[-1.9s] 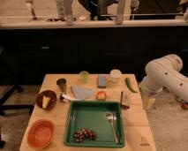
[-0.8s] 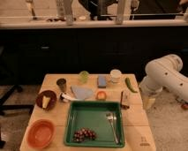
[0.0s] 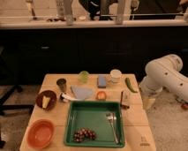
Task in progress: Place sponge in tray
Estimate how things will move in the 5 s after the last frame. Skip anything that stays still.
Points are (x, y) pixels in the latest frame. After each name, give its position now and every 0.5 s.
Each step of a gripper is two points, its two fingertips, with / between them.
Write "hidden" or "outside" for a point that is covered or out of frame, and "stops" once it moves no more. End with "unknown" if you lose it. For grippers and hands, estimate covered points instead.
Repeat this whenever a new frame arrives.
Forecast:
robot's right gripper: (145, 109)/(139, 88) (145, 109)/(139, 88) (142, 108)/(137, 87) (137, 107)/(133, 87) (130, 105)/(126, 86) (121, 102)/(118, 85) (116, 100)/(113, 84) (117, 100)/(113, 84) (118, 100)/(115, 83) (117, 98)/(115, 82) (115, 98)/(113, 82)

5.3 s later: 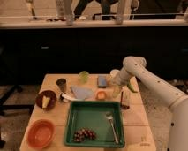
red-orange apple: (101, 95) (101, 95) (101, 95) (101, 95) (101, 95) (101, 95) (101, 95) (101, 95) (100, 94) (97, 95) (93, 98)
robot's right gripper: (113, 97)/(111, 82) (111, 96)/(109, 81) (108, 95)/(107, 80) (107, 94)/(105, 80) (105, 93)/(103, 78) (105, 92)/(104, 78) (105, 91)/(103, 77) (105, 91)/(103, 77) (104, 92)/(103, 77) (103, 91)/(102, 77) (99, 89)/(98, 74)

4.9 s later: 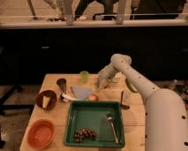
blue sponge: (102, 82) (102, 82) (102, 82) (102, 82) (102, 83) (102, 83) (102, 83) (100, 83) (96, 81) (92, 81) (92, 81)
robot's right gripper: (99, 89)/(98, 74) (100, 90)/(99, 75) (102, 90)/(101, 75) (103, 90)/(102, 76) (104, 91)/(104, 78) (104, 87)/(104, 83) (105, 85)/(105, 84) (102, 84)/(102, 83) (99, 83)/(99, 82) (95, 82)/(94, 81) (94, 81)/(94, 80)

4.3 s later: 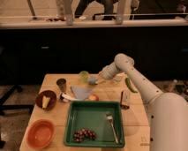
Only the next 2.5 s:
blue sponge: (93, 80) (92, 81) (91, 81) (91, 83) (92, 85) (92, 87)
robot's right gripper: (96, 82)/(96, 81) (94, 81)/(94, 80) (94, 82)/(94, 81) (95, 85)/(95, 84) (95, 86)/(95, 85) (96, 89)/(96, 88)

